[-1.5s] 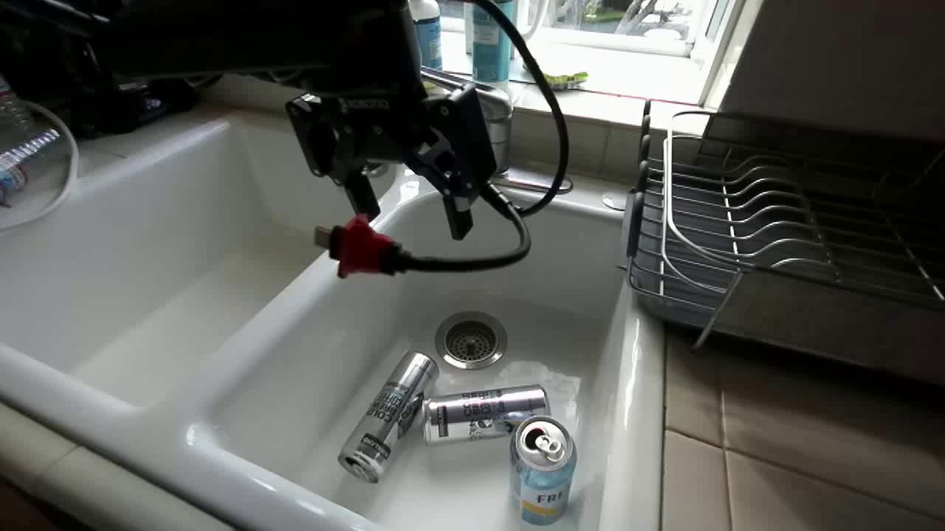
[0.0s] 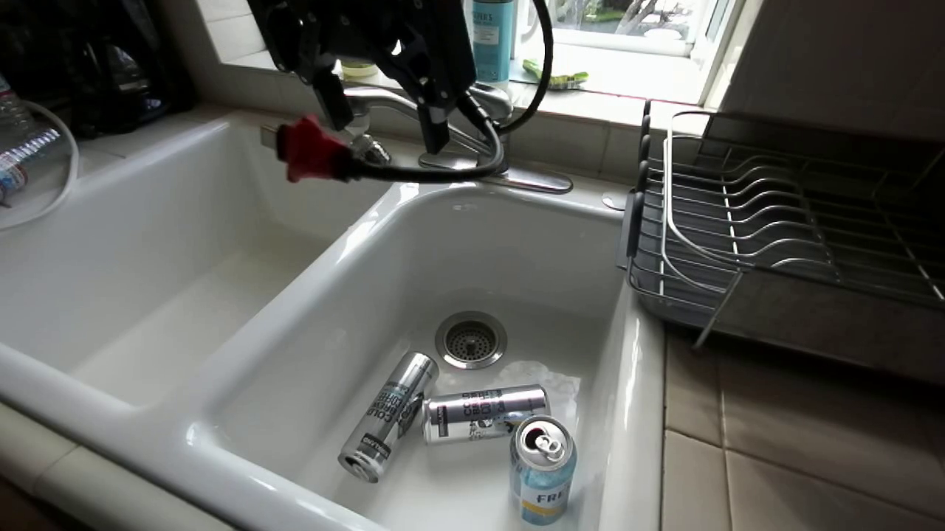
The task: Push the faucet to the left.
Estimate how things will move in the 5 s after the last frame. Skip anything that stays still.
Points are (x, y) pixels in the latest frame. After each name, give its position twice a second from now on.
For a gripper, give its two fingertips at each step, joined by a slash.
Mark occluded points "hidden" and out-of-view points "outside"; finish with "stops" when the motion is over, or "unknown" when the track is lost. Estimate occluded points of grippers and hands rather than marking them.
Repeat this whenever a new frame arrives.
chrome faucet spout: (413, 127) (413, 127) (413, 127) (413, 127) (413, 127) (409, 123) (402, 118) (395, 113) (390, 108) stops
black robot gripper: (341, 125)/(436, 149) (303, 77)/(392, 105) (298, 80)/(377, 108) (305, 93)/(375, 120) (309, 96)/(373, 122) (303, 94)/(363, 118) (294, 91)/(351, 113) (285, 87)/(339, 107) (279, 80)/(328, 99) stops

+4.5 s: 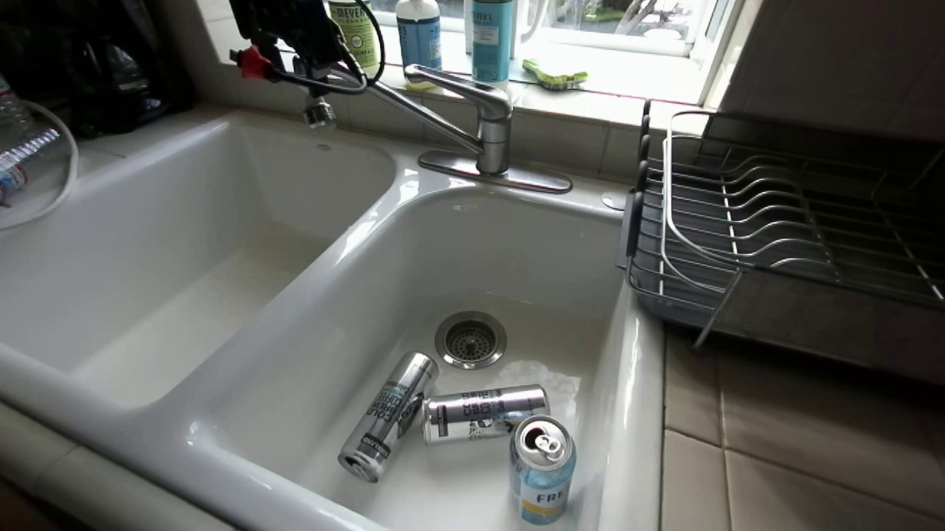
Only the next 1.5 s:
black robot gripper: (275, 80)/(320, 96) (276, 77)/(323, 96) (282, 78)/(327, 96) (243, 51)/(294, 62)

